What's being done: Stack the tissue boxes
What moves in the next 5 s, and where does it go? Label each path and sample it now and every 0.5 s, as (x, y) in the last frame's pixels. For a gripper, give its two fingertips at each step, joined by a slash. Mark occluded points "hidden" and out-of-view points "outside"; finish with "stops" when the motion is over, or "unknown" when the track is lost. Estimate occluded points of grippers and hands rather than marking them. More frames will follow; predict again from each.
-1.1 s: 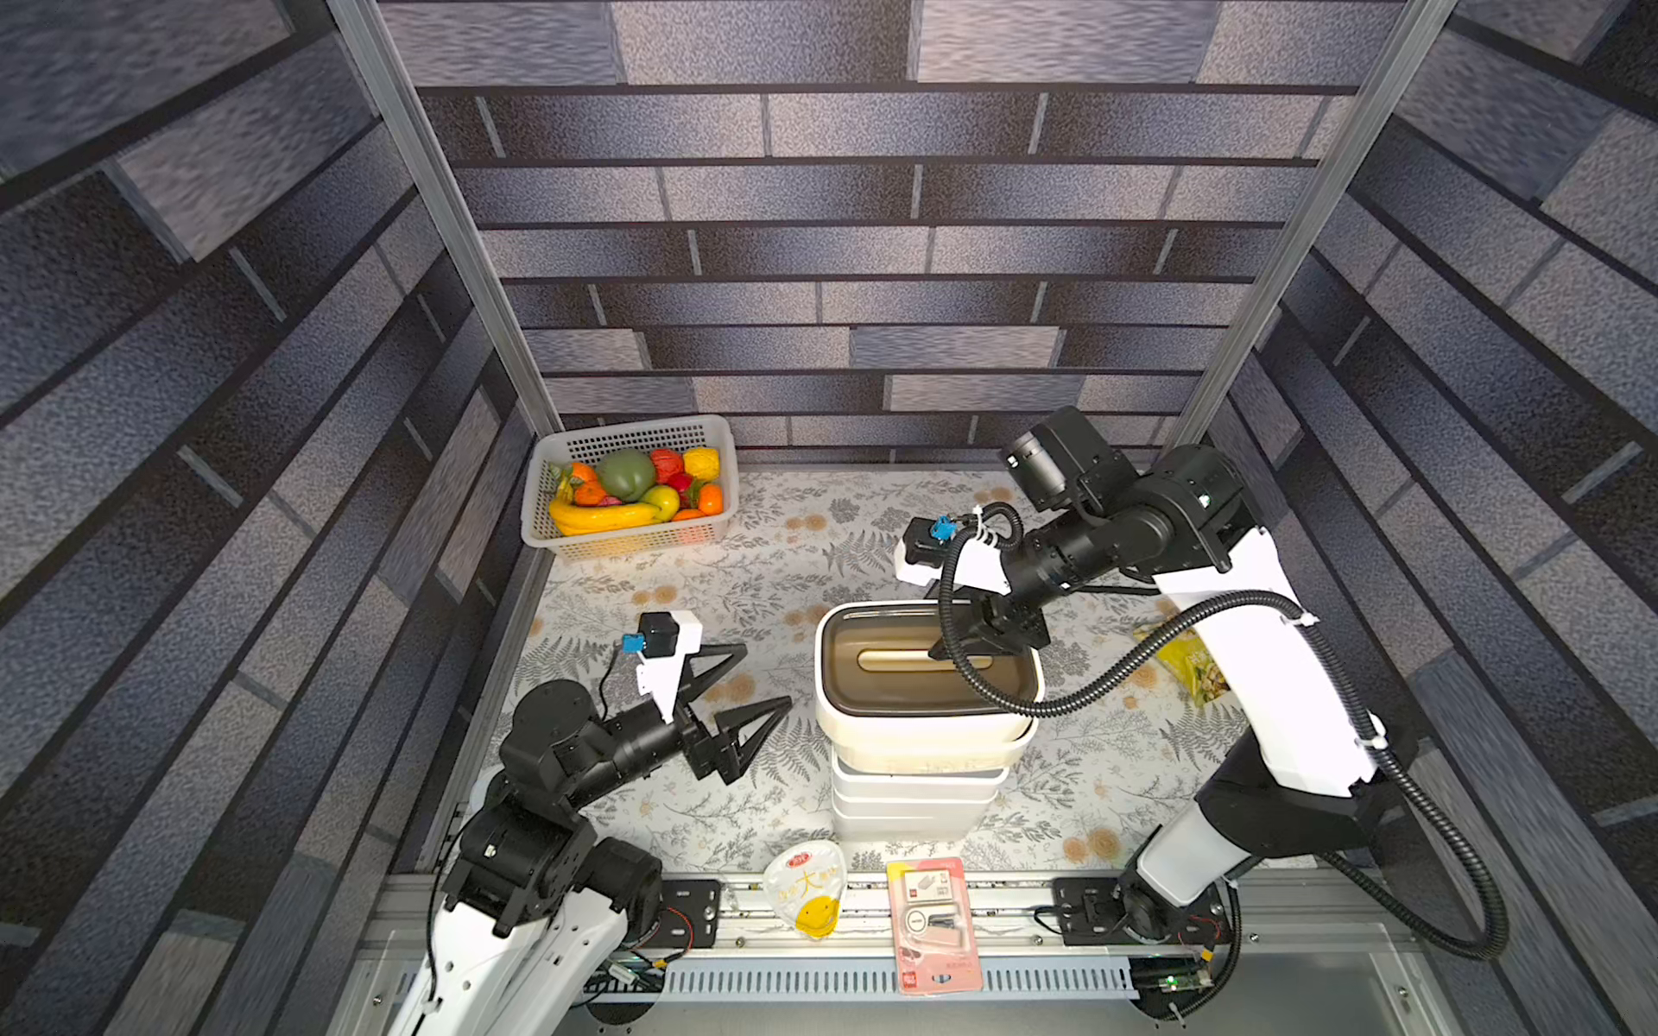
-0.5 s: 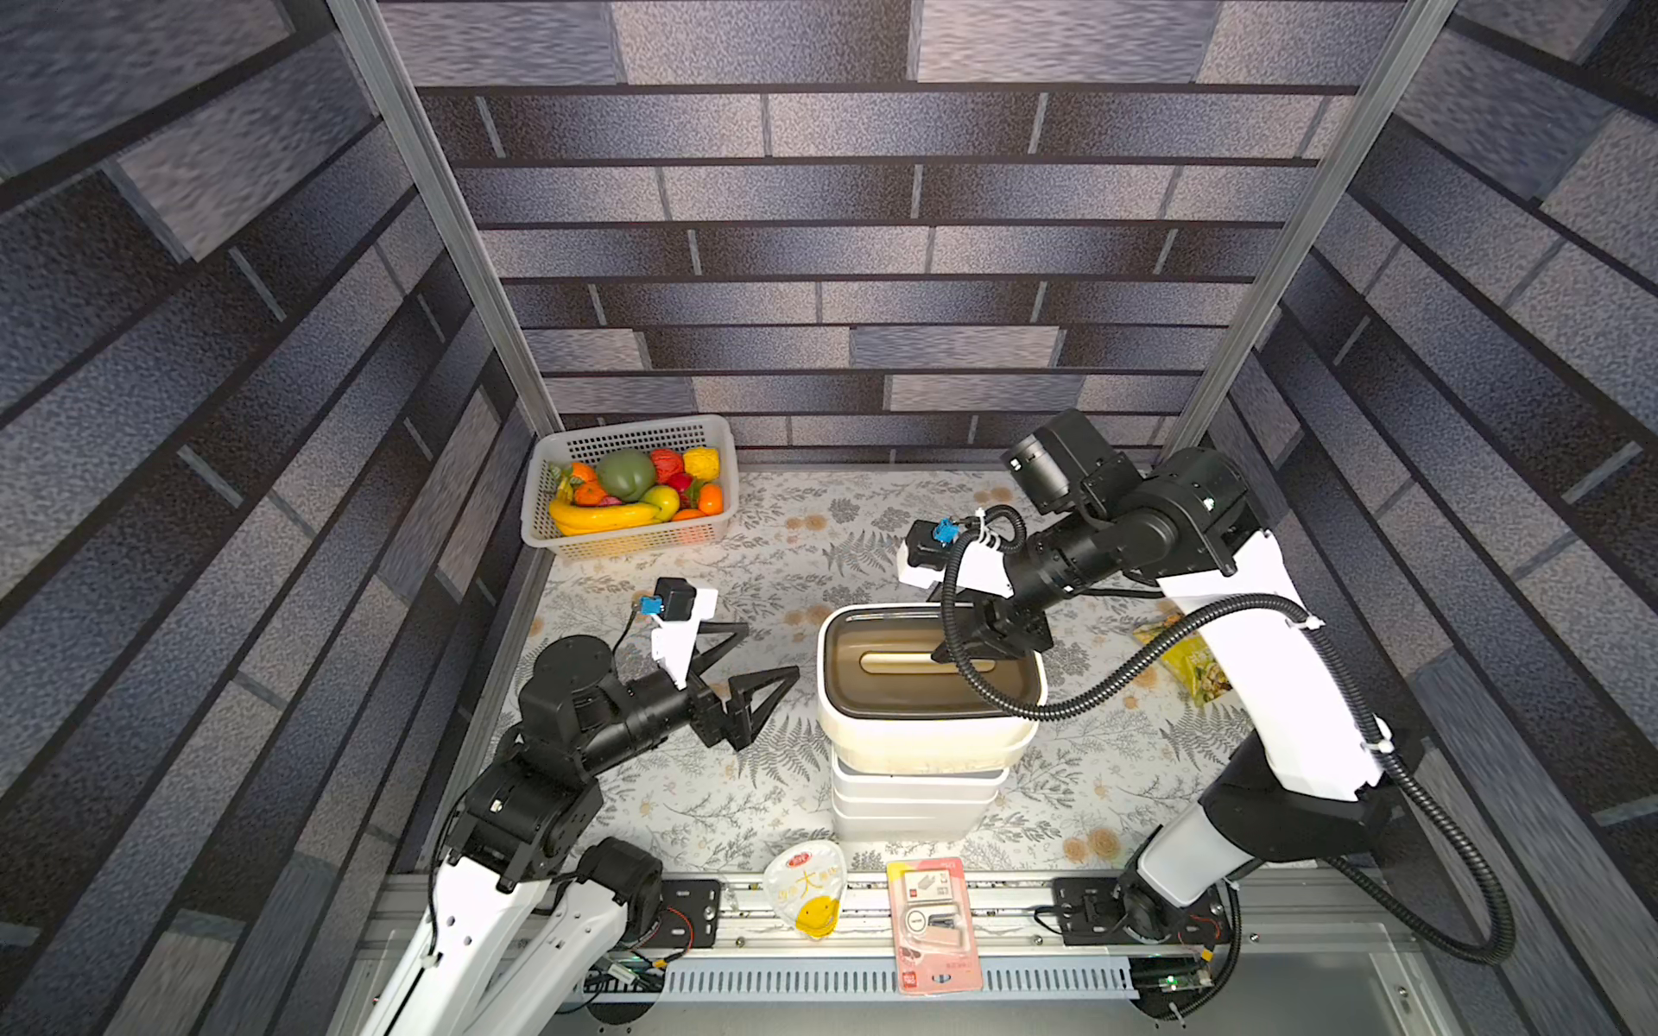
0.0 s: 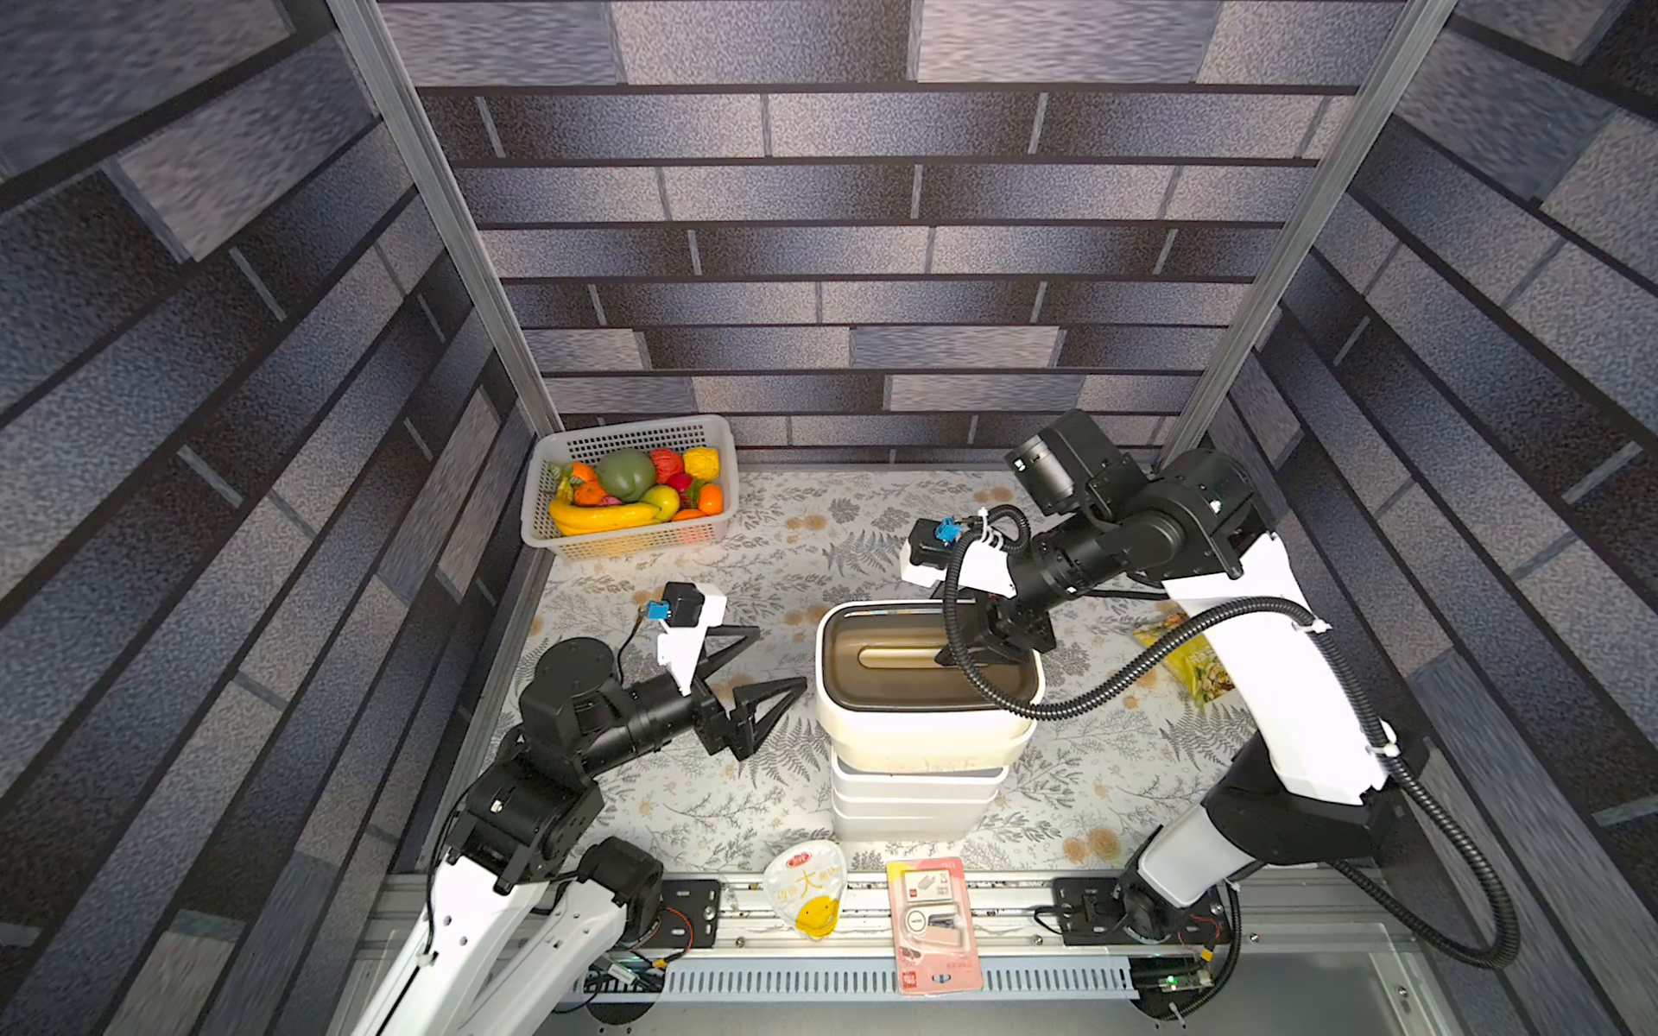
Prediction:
robot's left gripper: (761, 633)/(806, 682) (772, 639)/(813, 694) (774, 639)/(815, 695) (777, 641)/(818, 700) (778, 642)/(819, 702) (775, 646)/(814, 711) (782, 647)/(820, 713) (789, 642)/(825, 709) (793, 641)/(828, 706) (787, 639)/(826, 703) (718, 577)/(785, 605)
robot's right gripper: (941, 660)/(935, 607) (963, 669)/(957, 606) (968, 670)/(965, 606) (967, 659)/(968, 595) (961, 653)/(963, 589) (960, 646)/(963, 580) (960, 645)/(963, 578) (968, 634)/(977, 563) (980, 636)/(1003, 564) (1031, 610)/(1084, 548) (1014, 566)/(1082, 508)

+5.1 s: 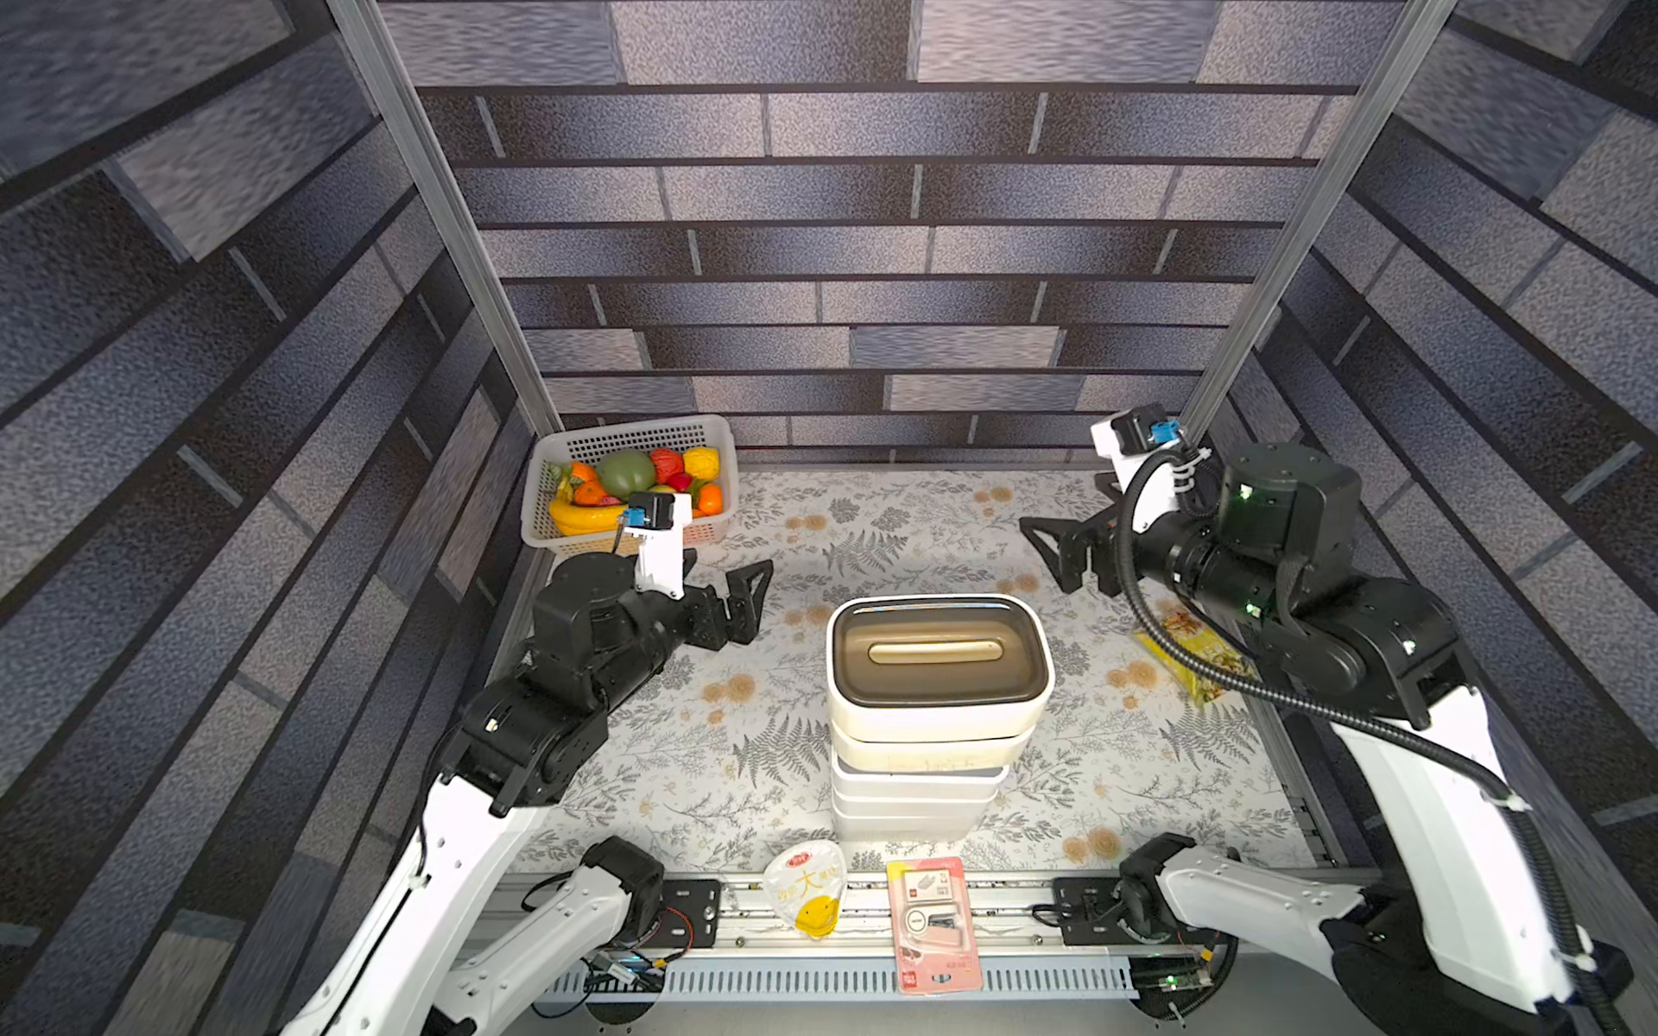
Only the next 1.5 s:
robot's left gripper: (696, 554)/(770, 566) (617, 651)/(687, 631) (601, 648)/(666, 628) (621, 620)/(683, 610)
robot's right gripper: (1025, 521)/(1096, 480) (1107, 610)/(1169, 634) (1083, 621)/(1147, 629) (1048, 620)/(1106, 622)

